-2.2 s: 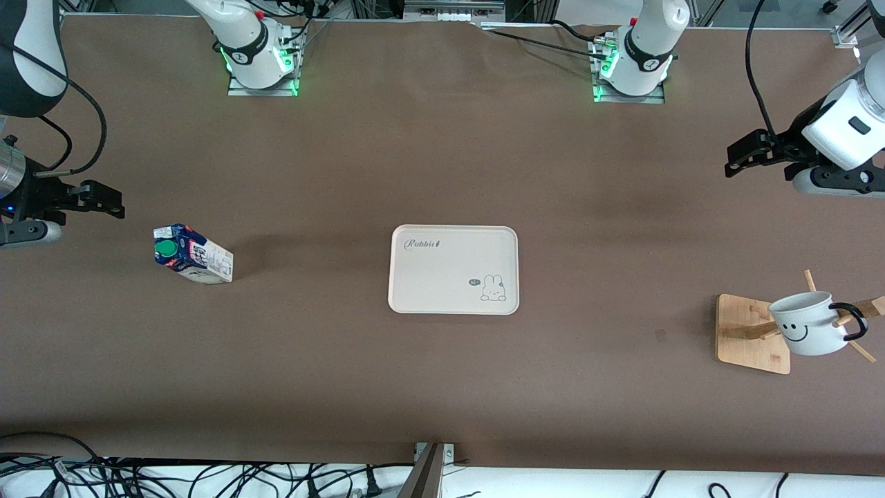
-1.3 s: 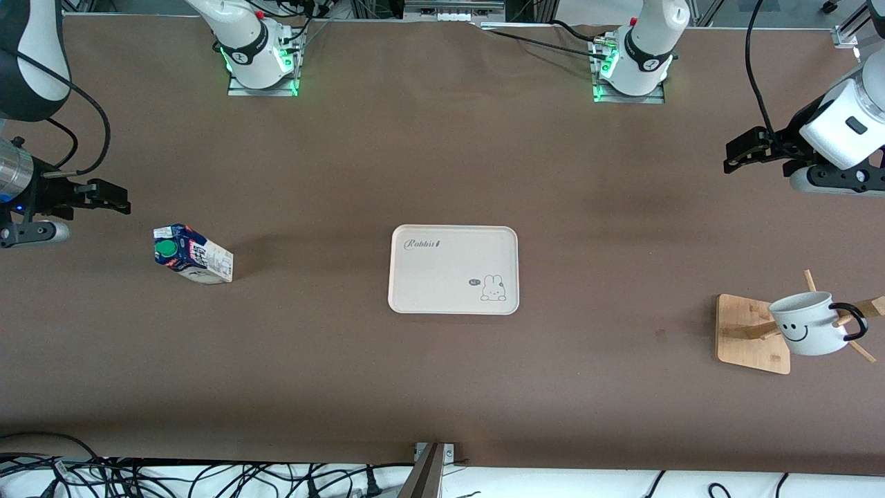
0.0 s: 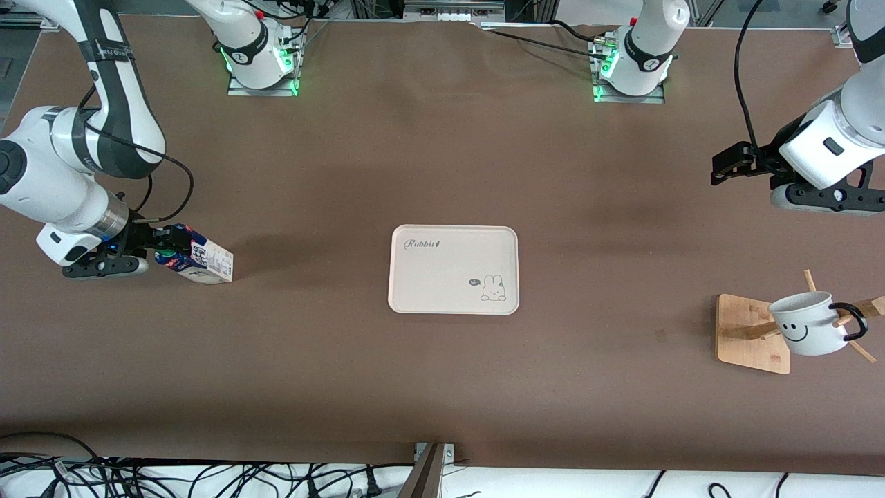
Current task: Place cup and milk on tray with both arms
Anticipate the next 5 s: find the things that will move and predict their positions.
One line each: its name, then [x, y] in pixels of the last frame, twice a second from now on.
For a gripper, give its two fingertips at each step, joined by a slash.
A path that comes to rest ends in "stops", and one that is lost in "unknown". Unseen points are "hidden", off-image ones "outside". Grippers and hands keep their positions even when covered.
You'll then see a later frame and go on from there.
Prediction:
blue and white milk carton: [195, 256] [195, 256] [195, 257] [197, 263] [211, 257] [285, 249] [366, 250] [415, 257] stops
robot's left gripper: [714, 180]/[767, 185] [703, 199]/[755, 204] [698, 226]/[749, 231] [691, 252]/[739, 255] [691, 267]/[736, 268] [729, 272]/[774, 269] [737, 280]/[776, 270] [751, 289]/[789, 278] [748, 299]/[784, 288] [754, 304]/[790, 292] [748, 311]/[784, 300]
robot's right gripper: [146, 255]/[187, 251] [156, 252]/[196, 249] [172, 255]/[192, 253] [172, 257]/[188, 255] [176, 252]/[193, 249] [263, 241]/[281, 240] [367, 235]/[385, 236] [398, 244]/[415, 245] [396, 246]/[418, 246] [387, 246]/[429, 246] [357, 223]/[406, 223]

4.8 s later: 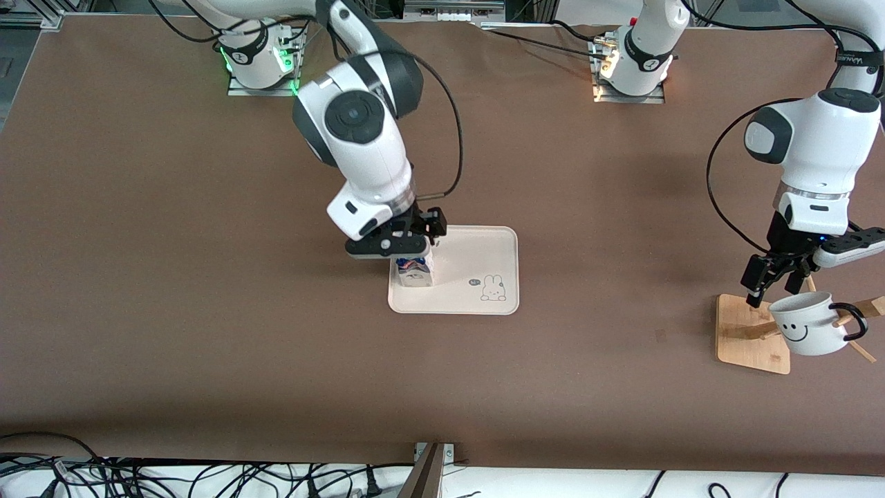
robot's left gripper: [753, 306]/[788, 294] [744, 316]/[780, 305] [743, 317]/[779, 306] [768, 326]/[806, 314] [780, 327]/[817, 314] [759, 332]/[790, 317] [768, 333]/[798, 318] [786, 336]/[815, 321] [760, 327]/[777, 308] [756, 327]/[772, 308] [761, 329]/[783, 312]
robot's right gripper: [383, 239]/[429, 238] [277, 211]/[330, 209] [161, 217]/[215, 213] [132, 224]/[182, 221] [112, 213]/[161, 212] [83, 203]/[132, 203] [81, 198]/[131, 197] [78, 191]/[129, 191] stops

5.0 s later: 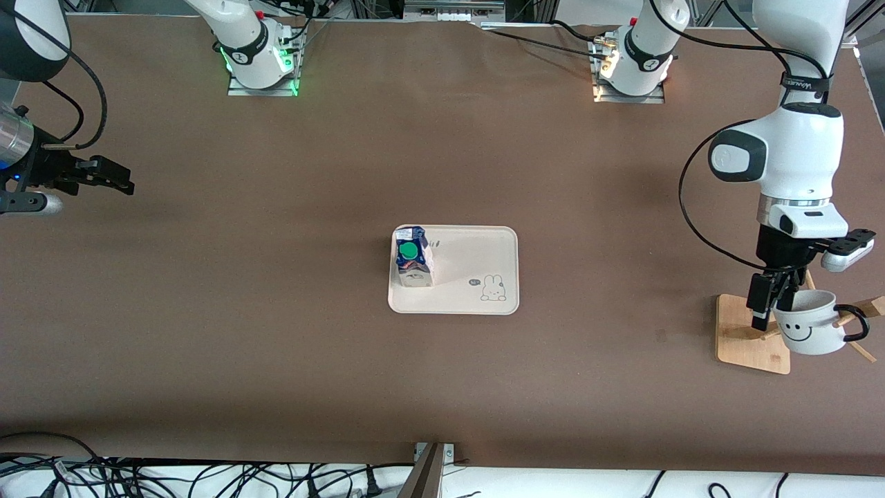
white smiley mug: [813, 324] [813, 324] [814, 324] [818, 329] [824, 338] [829, 346] [824, 344] [812, 341] [793, 338] [749, 327] [691, 296]
robot's left gripper: [761, 329]/[783, 312] [774, 331]/[801, 315] [772, 344]/[800, 327] [777, 348]/[799, 335] [791, 346]/[794, 344] [793, 346]/[795, 344] [790, 342]/[792, 340] [778, 340]/[781, 338] [764, 336]/[766, 334] [717, 321]/[720, 320] [663, 282]/[666, 282]

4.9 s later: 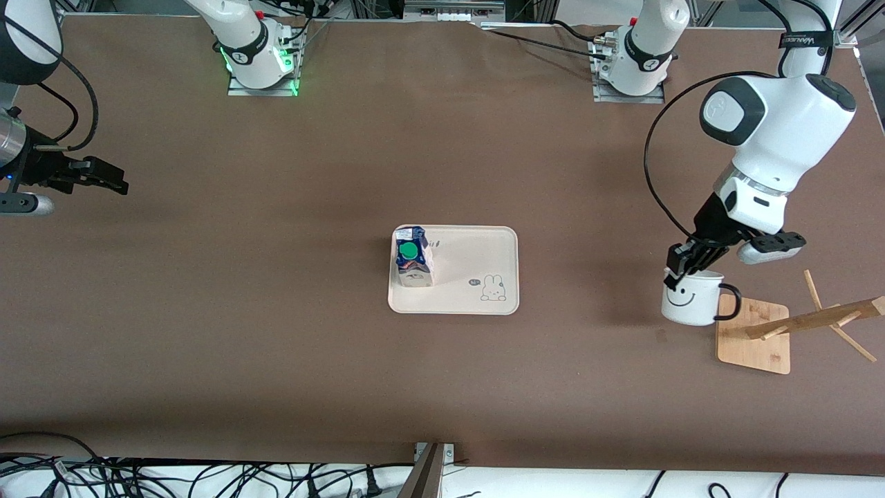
white smiley mug: [694, 299] [668, 278] [642, 257] [616, 237] [584, 226] [553, 222] [517, 219] [497, 215] [492, 225] [494, 235] [495, 245]
robot's left gripper: [668, 286]/[671, 286] [646, 259]/[649, 259] [635, 228]/[639, 228] [600, 213]/[604, 214] [576, 200]/[580, 201] [534, 197]/[538, 199] [495, 200]/[498, 202] [474, 197]/[477, 198] [473, 209]/[476, 211] [473, 221]/[476, 223] [478, 230]/[481, 232]

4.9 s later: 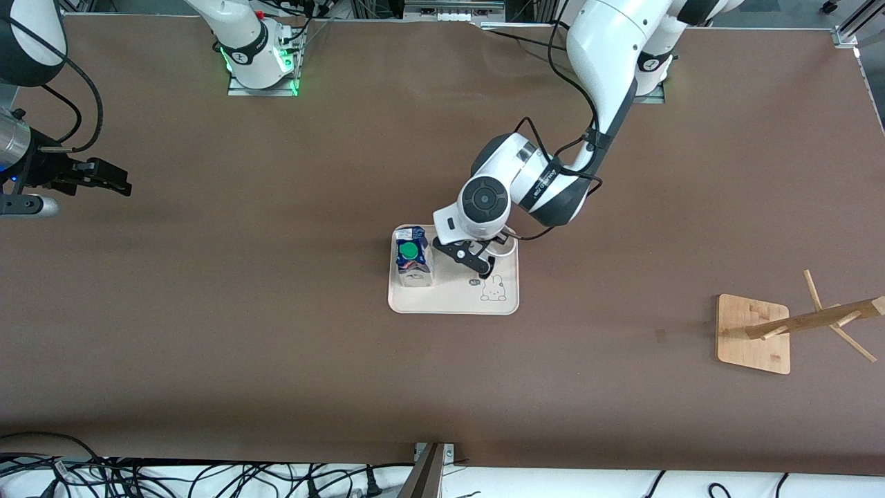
robot's left gripper: [477, 229]/[480, 231] [477, 234]/[480, 236] [468, 235]/[484, 245] [457, 232]/[490, 251] [489, 223]/[528, 242] [587, 234]/[635, 245] [686, 240]/[738, 242] [703, 239]/[755, 239] [700, 236]/[751, 236] [704, 237]/[756, 236] [717, 226]/[770, 225]

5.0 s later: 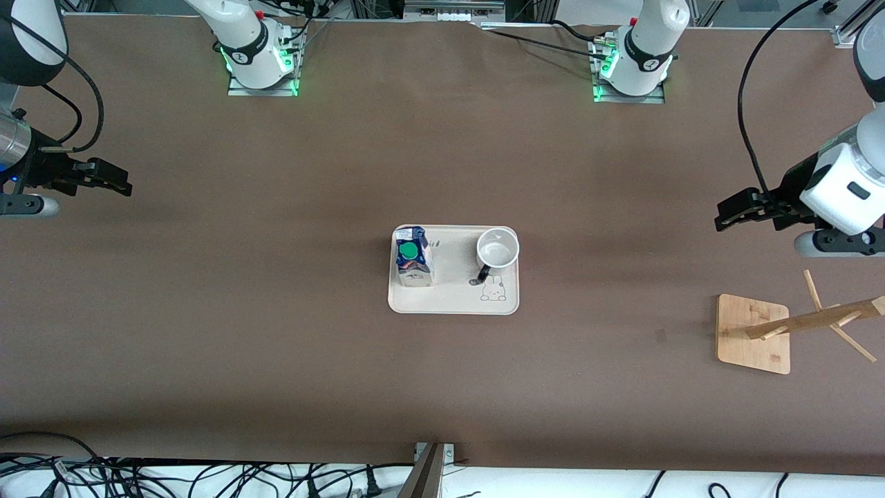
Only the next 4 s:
robot's left gripper: [718, 225]/[771, 225] [744, 216]/[795, 213] [728, 207]/[780, 201] [735, 191]/[792, 190] [756, 187]/[807, 183] [754, 181]/[809, 182] [743, 170]/[798, 173] [749, 176]/[804, 178] [759, 183]/[815, 183]

